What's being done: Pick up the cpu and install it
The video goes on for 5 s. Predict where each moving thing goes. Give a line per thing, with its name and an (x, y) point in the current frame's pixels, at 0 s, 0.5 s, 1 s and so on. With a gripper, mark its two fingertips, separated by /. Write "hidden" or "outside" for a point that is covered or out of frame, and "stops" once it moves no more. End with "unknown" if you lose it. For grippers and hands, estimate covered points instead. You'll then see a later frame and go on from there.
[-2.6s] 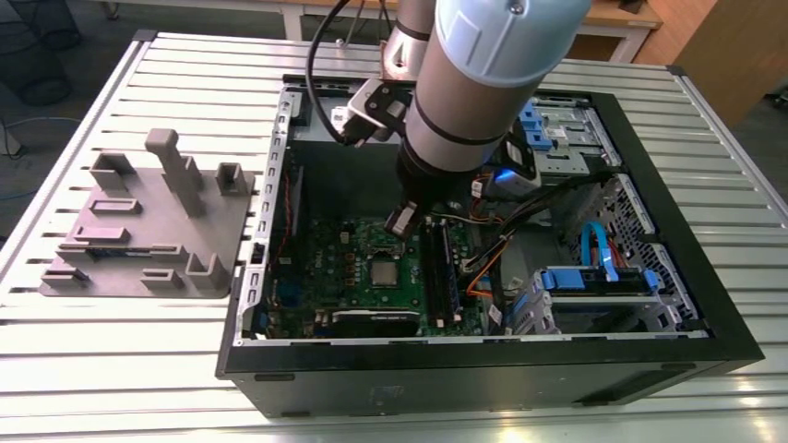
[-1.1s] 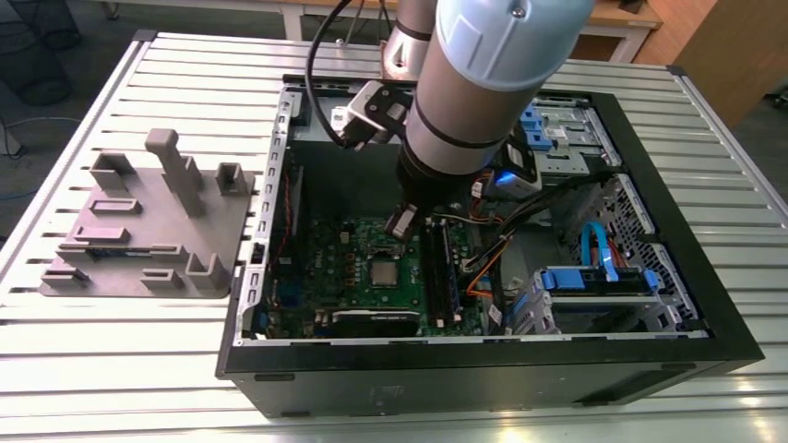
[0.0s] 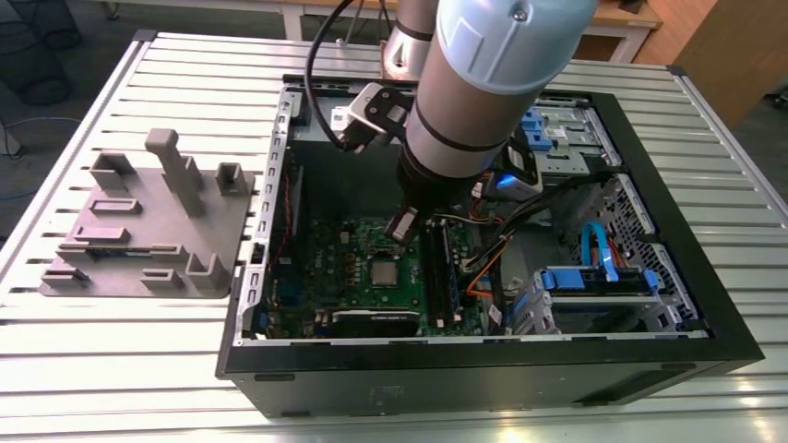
metal CPU socket retention plate: (384, 249) (384, 264) (384, 273) stops

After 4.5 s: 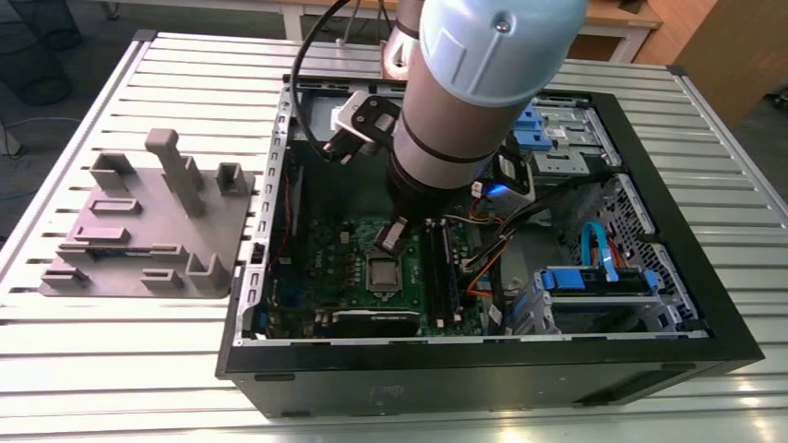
gripper: (406, 235)/(406, 236) (414, 235)/(414, 235) (414, 235)/(414, 235) (414, 235)/(414, 235) (416, 235)/(416, 235) (420, 233)/(420, 234) (424, 231)/(424, 231) (425, 224)/(425, 225) (428, 221)/(428, 221) stops

